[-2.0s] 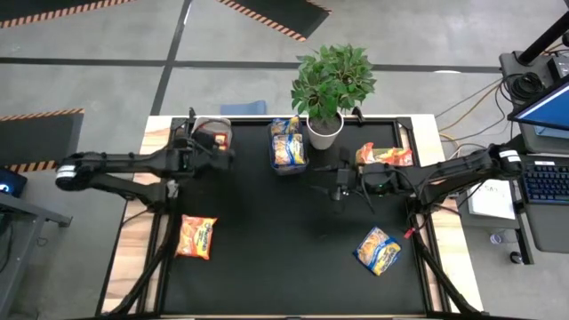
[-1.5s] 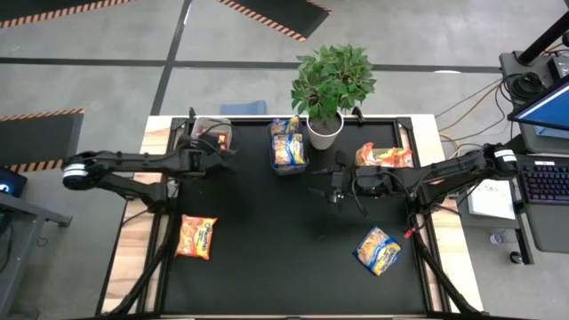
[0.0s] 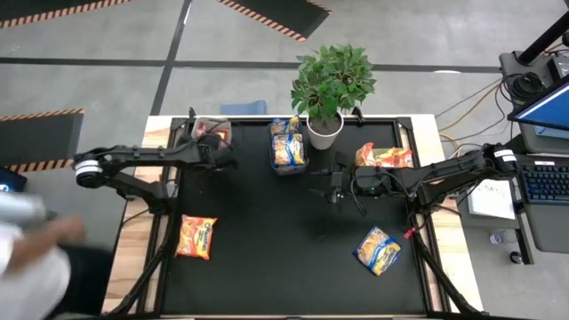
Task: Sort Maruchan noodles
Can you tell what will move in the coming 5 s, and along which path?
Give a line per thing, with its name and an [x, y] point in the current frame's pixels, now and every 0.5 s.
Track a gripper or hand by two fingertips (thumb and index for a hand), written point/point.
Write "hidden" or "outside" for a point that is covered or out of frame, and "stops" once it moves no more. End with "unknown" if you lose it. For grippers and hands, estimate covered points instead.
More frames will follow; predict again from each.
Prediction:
orange noodle packet: [196, 236] [196, 236] [196, 236] [195, 236] [194, 236] [207, 233] [274, 219] [305, 213] stops
left gripper: [208, 146]/[206, 156] [211, 148]/[209, 159] [216, 156]/[214, 169] [212, 180]/[206, 195] [208, 203]/[199, 222] [214, 221]/[205, 240] [262, 216]/[263, 227] [284, 216]/[288, 237] [291, 217]/[293, 236] [298, 216]/[298, 222] [297, 217]/[297, 222]
right gripper: [309, 173]/[308, 189] [309, 174]/[308, 190] [309, 174]/[308, 191] [310, 176]/[309, 192] [310, 177]/[310, 193] [311, 178]/[311, 195] [311, 178]/[312, 195] [315, 184]/[318, 201] [321, 192]/[326, 210] [324, 198]/[331, 215] [318, 199]/[324, 215]
human hand: [77, 222]/[85, 234] [123, 116]/[132, 121] [148, 45]/[156, 54] outside outside outside outside outside outside outside outside

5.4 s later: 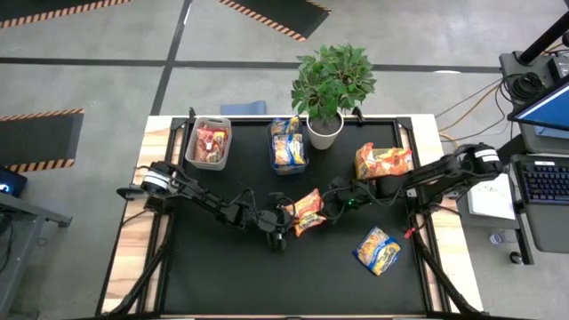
orange noodle packet: [305, 212] [303, 212] [301, 212] [300, 212] [304, 210] [312, 207] [331, 197] [354, 191] [376, 185] [377, 208] [377, 214]
left gripper: [297, 218]/[297, 223] [295, 218]/[295, 223] [294, 218]/[294, 223] [293, 218]/[293, 223] [283, 215]/[283, 222] [275, 211]/[275, 221] [274, 205]/[275, 218] stops
right gripper: [314, 201]/[318, 214] [309, 201]/[313, 215] [305, 202]/[308, 215] [300, 203]/[302, 216] [304, 205]/[306, 215] [311, 205]/[312, 211] [330, 196]/[332, 202] [353, 190]/[355, 196] [373, 180]/[376, 185] [376, 171]/[379, 177] [369, 188]/[380, 196]

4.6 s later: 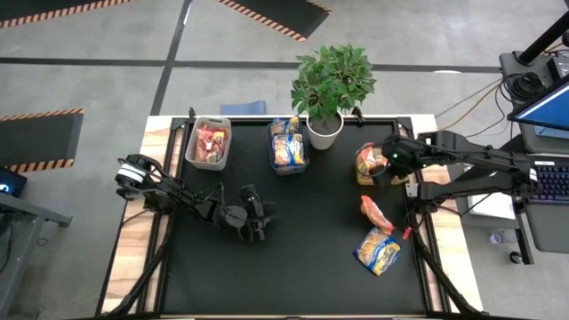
orange noodle packet: [377, 214] [377, 214] [377, 214] [380, 212] [377, 209] [372, 175] [374, 161] [381, 160] stops
right gripper: [376, 169]/[379, 176] [368, 193]/[380, 200] [365, 211]/[382, 214] [370, 210]/[378, 213] [369, 207]/[375, 212] [367, 175]/[373, 179] [369, 161]/[375, 164] [375, 158]/[381, 160] [377, 157]/[384, 158] [374, 158]/[383, 158] [371, 159]/[382, 159]

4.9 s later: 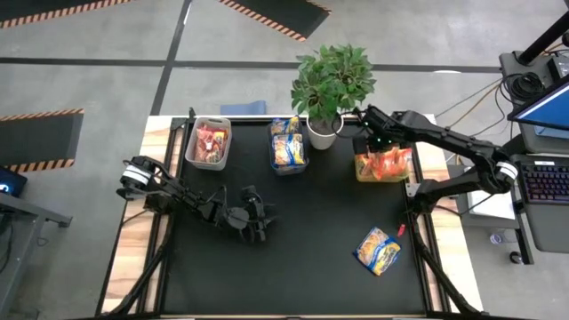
right gripper: [372, 159]/[381, 159] [370, 160]/[384, 159] [370, 161]/[385, 160] [372, 159]/[385, 159] [373, 161]/[384, 161] [373, 164]/[384, 163] [375, 160]/[386, 159] [375, 155]/[386, 155] [367, 167]/[376, 170] [361, 209]/[375, 215] [364, 237]/[380, 247]

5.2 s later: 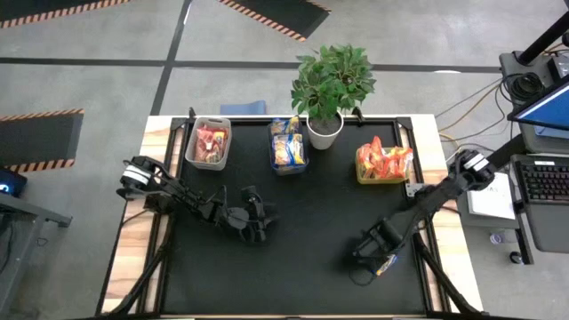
blue noodle packet: [377, 252] [327, 241] [312, 236] [312, 236] [312, 236] [310, 236] [306, 236] [305, 237] [304, 236] [304, 235] [298, 218]
left gripper: [276, 204]/[278, 217] [276, 204]/[278, 217] [276, 210]/[276, 223] [293, 230]/[293, 236] [297, 240]/[297, 245] [297, 240]/[297, 245] [296, 240]/[296, 245] [296, 240]/[296, 245] [295, 237]/[295, 247] [286, 229]/[286, 244] [274, 218]/[275, 235]
right gripper: [365, 245]/[381, 257] [330, 234]/[336, 253] [330, 223]/[337, 241] [332, 217]/[340, 236] [329, 220]/[337, 237] [317, 226]/[320, 240] [306, 231]/[308, 241] [305, 234]/[306, 239] [305, 233]/[306, 238] [304, 231]/[305, 237] [299, 215]/[299, 221]

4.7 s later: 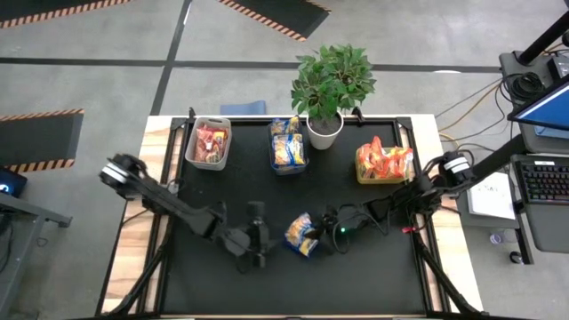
blue noodle packet: [303, 235] [295, 206] [286, 178] [277, 149] [284, 140] stops
left gripper: [280, 225]/[281, 242] [269, 214]/[271, 230] [259, 204]/[260, 218] [248, 193]/[250, 206] [240, 191]/[241, 205] stops
right gripper: [304, 231]/[305, 236] [295, 205]/[295, 210] [286, 178]/[285, 184] [276, 152]/[275, 157] [280, 142]/[278, 147] [282, 142]/[280, 148] [281, 139]/[279, 148] [280, 139]/[278, 148] [283, 141]/[280, 151] [282, 144]/[280, 154] [280, 146]/[278, 156]

